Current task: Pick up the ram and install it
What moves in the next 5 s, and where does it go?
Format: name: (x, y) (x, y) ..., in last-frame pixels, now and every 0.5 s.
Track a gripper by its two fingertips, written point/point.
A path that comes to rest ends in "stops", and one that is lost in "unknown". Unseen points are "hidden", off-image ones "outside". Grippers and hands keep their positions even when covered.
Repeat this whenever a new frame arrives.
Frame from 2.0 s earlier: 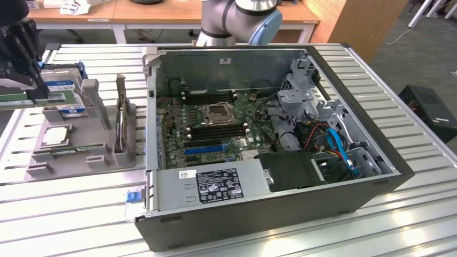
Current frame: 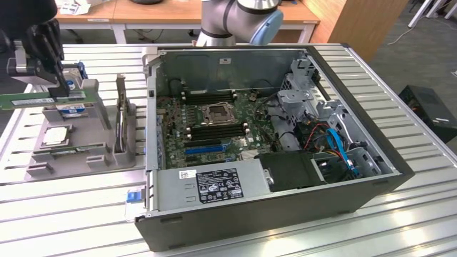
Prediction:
green RAM stick: (47, 99) (52, 98) (57, 98) (62, 97) (66, 97) (71, 96) (77, 96) (82, 95) (88, 95) (93, 94) (99, 94)
black robot gripper: (59, 96)/(61, 93) (65, 96)/(67, 92) (71, 95)/(73, 92) (77, 95)/(78, 91) (82, 94)/(83, 91) (87, 94)/(88, 90) (92, 94)/(93, 90) (98, 93)/(99, 90) (103, 93)/(104, 89) (108, 92)/(109, 89) (114, 92)/(115, 89)

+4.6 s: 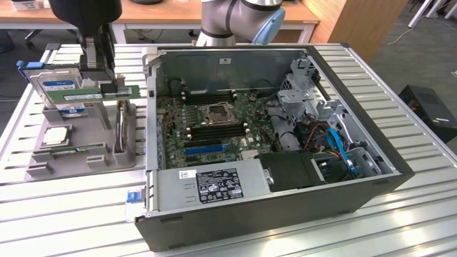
green RAM stick: (94, 94) (100, 94) (106, 94) (112, 93) (119, 93) (125, 92) (132, 92) (140, 92) (148, 91) (154, 91) (162, 91)
black robot gripper: (109, 92)/(110, 89) (115, 92)/(116, 89) (121, 92)/(122, 88) (128, 91)/(129, 88) (135, 91)/(136, 87) (141, 91)/(142, 87) (147, 90)/(148, 87) (155, 90)/(156, 86) (163, 90)/(163, 86) (169, 89)/(169, 86) (177, 89)/(177, 85)

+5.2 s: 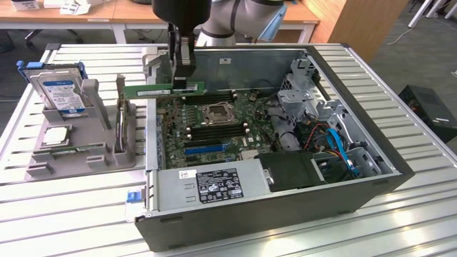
green RAM stick: (165, 91) (172, 90) (180, 90) (189, 89) (196, 89) (202, 89) (209, 88) (216, 88) (222, 87) (225, 88) (225, 91)
black robot gripper: (180, 89)/(180, 85) (187, 88)/(187, 84) (195, 87)/(195, 84) (204, 87)/(204, 84) (212, 86)/(212, 84) (219, 86)/(219, 83) (225, 86)/(225, 83) (232, 86)/(232, 83) (239, 86)/(238, 83) stops

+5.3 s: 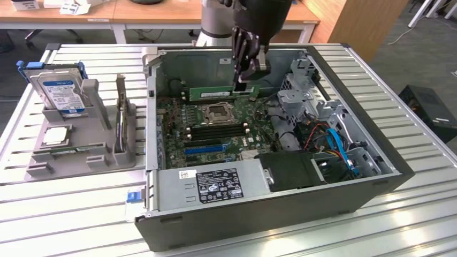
green RAM stick: (225, 93) (224, 94) (224, 94) (223, 92) (222, 90) (222, 88) (221, 87) (220, 85) (220, 85) (220, 87) (219, 90)
black robot gripper: (241, 91)/(240, 88) (240, 92)/(239, 89) (240, 92)/(239, 89) (239, 90)/(238, 87) (238, 88)/(237, 85) (237, 86)/(236, 83) (236, 84)/(235, 81) (235, 82)/(234, 80) (234, 82)/(233, 79) (234, 85)/(233, 82) (233, 87)/(233, 84)

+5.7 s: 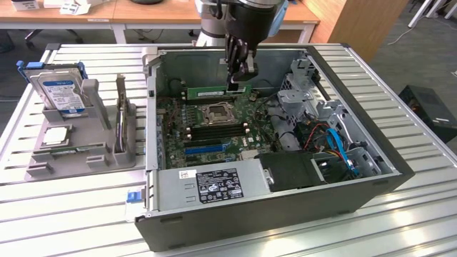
green RAM stick: (219, 93) (219, 94) (219, 94) (219, 94) (219, 96) (218, 99) (218, 101) (217, 104) (217, 107) (217, 109) (216, 112)
black robot gripper: (233, 90)/(232, 87) (233, 91)/(232, 88) (233, 91)/(232, 89) (233, 91)/(232, 89) (232, 94)/(232, 91) (232, 96)/(231, 94) (231, 99)/(231, 96) (231, 102)/(230, 99) (231, 105)/(230, 102) (230, 108)/(230, 105) (230, 111)/(229, 108)

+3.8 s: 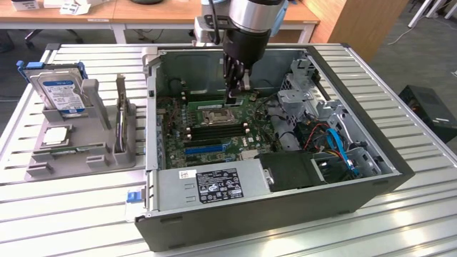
green RAM stick: (217, 106) (217, 108) (216, 111) (217, 113) (217, 114) (218, 114) (219, 114) stops
black robot gripper: (231, 104)/(230, 101) (230, 106)/(230, 104) (230, 109)/(229, 107) (230, 112)/(229, 109) (230, 113)/(229, 110) (230, 113)/(230, 110) (231, 113)/(231, 110) stops

